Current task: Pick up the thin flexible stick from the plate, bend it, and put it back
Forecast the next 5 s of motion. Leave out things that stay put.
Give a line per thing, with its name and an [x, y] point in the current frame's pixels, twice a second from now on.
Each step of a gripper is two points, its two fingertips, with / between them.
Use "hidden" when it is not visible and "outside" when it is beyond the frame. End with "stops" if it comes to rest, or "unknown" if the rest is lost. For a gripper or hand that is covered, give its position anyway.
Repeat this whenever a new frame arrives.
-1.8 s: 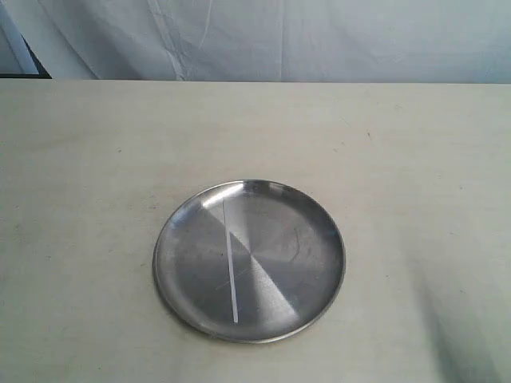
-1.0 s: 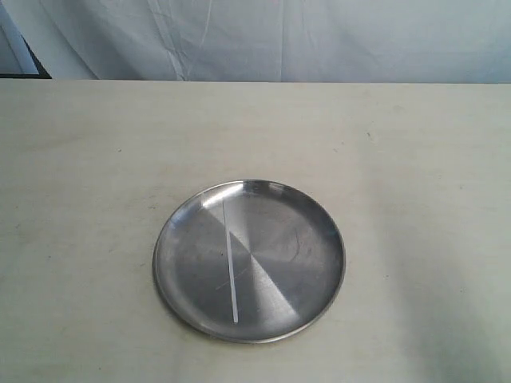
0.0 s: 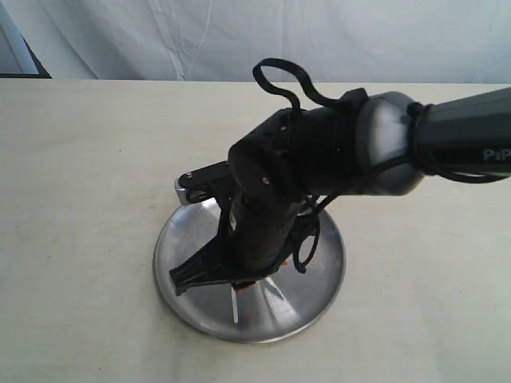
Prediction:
thin flexible glow stick: [230, 260] [230, 260] [228, 259] [230, 241] [245, 211] [264, 203] [275, 196] [279, 190] [283, 184] [276, 189] [297, 158]
robot's left gripper: outside outside outside outside outside outside outside [160, 147]/[160, 147] [189, 132]/[189, 132] [204, 139]/[253, 124] [230, 118]/[277, 103]
robot's right gripper: [238, 284]/[242, 282] [217, 304]/[249, 289] [232, 304]/[253, 292] [256, 292]/[259, 290] [253, 230]/[256, 227] [291, 249]/[295, 246] [322, 290]/[326, 287] [302, 295]/[306, 293] [290, 269]/[294, 267] [283, 276]/[287, 274] [279, 256]/[283, 254]

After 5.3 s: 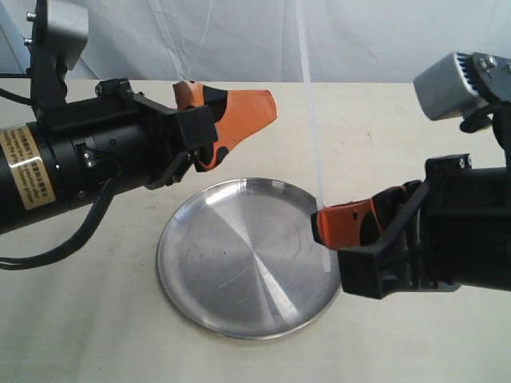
thin flexible glow stick: [314, 133] [268, 181] [253, 181] [258, 177] [261, 184] [276, 184] [294, 179] [309, 174] [312, 193] [302, 179] [317, 216]
robot's left gripper: [231, 118]/[277, 104] [265, 137]/[302, 126] [297, 137]/[299, 136] [307, 132]/[309, 132] [297, 166]/[299, 166] [325, 134]/[327, 134] [312, 94]/[314, 94] [364, 68]/[366, 68] [339, 162]/[341, 163] [352, 74]/[354, 75] [349, 161]/[351, 162]
robot's right gripper: [310, 229]/[314, 228] [265, 274]/[269, 272] [267, 271]/[271, 269] [225, 284]/[276, 259] [261, 268]/[263, 267] [285, 265]/[287, 264] [311, 268]/[313, 267] [305, 269]/[306, 268] [357, 210]/[359, 210] [283, 272]/[285, 270] [348, 248]/[350, 246]

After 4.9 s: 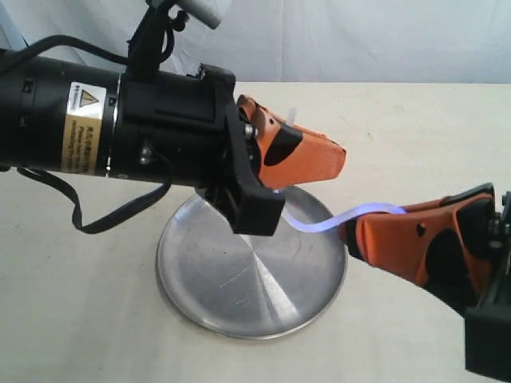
thin flexible glow stick: [319, 227] [309, 175] [308, 214] [279, 242] [273, 248] [275, 255] stops
robot's left gripper: [348, 162]/[350, 163] [309, 41]/[333, 55] outside outside outside outside outside stops
robot's right gripper: [339, 233]/[340, 232] [337, 261]/[339, 259] [328, 268]/[329, 267] [307, 282]/[309, 281] [293, 275]/[294, 274] [281, 254]/[319, 223] [360, 191]/[360, 191] [389, 155]/[389, 155] outside outside outside

